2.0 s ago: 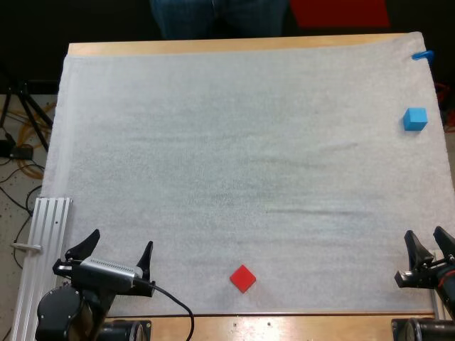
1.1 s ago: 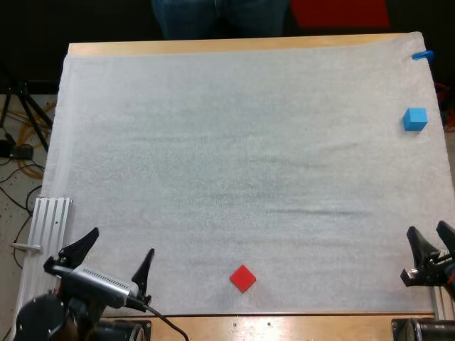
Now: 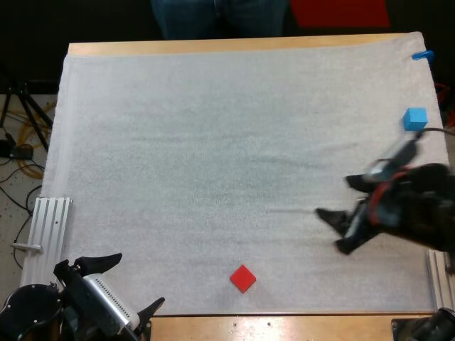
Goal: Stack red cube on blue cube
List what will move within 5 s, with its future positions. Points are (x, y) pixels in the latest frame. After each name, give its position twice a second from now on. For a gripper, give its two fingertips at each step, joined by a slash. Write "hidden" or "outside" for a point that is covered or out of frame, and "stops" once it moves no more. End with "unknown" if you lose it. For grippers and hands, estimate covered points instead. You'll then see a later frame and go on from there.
red cube: (243, 278) (243, 278) hidden hidden hidden hidden hidden (392, 117) (403, 114) (414, 112) (420, 110)
robot's left gripper: (133, 299)/(140, 259) (132, 301)/(140, 261) (132, 302)/(140, 261) (132, 302)/(140, 261) (132, 302)/(140, 261) (132, 302)/(140, 261) (132, 301)/(140, 261) (134, 297)/(140, 258) (134, 297)/(140, 258) (139, 290)/(149, 248) (142, 281)/(151, 240)
robot's right gripper: (345, 208)/(323, 186) (283, 258)/(252, 241) (258, 274)/(228, 256) (257, 283)/(228, 266) (250, 281)/(233, 272) (265, 246)/(247, 236) (341, 153)/(329, 136) (405, 123)/(400, 104) (427, 112)/(424, 93) (430, 111)/(428, 93) (425, 117)/(423, 100)

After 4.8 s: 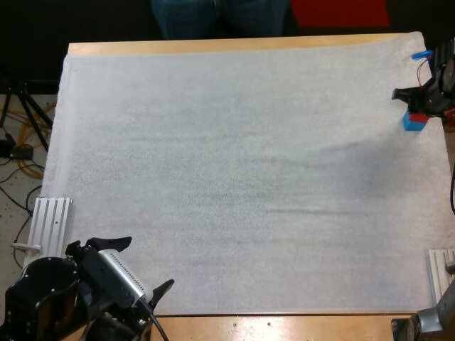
robot's left gripper: (142, 283)/(151, 241) (143, 281)/(151, 239) (143, 281)/(151, 239) (145, 272)/(151, 231) (153, 225)/(154, 184) (117, 157)/(101, 114) (109, 148)/(90, 105) (102, 159)/(81, 120) (102, 231)/(79, 208) (103, 305)/(82, 292) (110, 316)/(95, 294)
robot's right gripper: (425, 117)/(423, 100) (426, 116)/(425, 99) (427, 118)/(424, 94) (447, 100)/(446, 72) (438, 77)/(437, 44) (412, 68)/(408, 37) outside (454, 131)/(454, 103) outside outside outside

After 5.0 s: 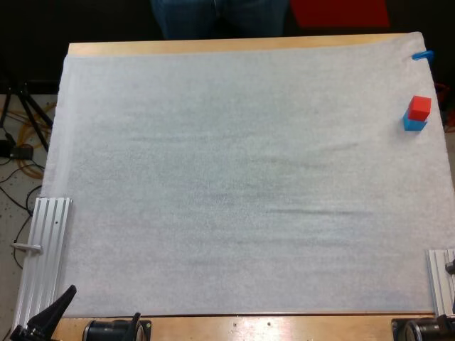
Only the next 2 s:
robot's left gripper: (110, 316)/(95, 294) (112, 261)/(90, 238) (122, 251)/(104, 223) (127, 257)/(111, 226) (127, 257)/(111, 226)
robot's right gripper: outside outside (428, 243)/(428, 227) (422, 249)/(421, 231) (422, 249)/(421, 231)

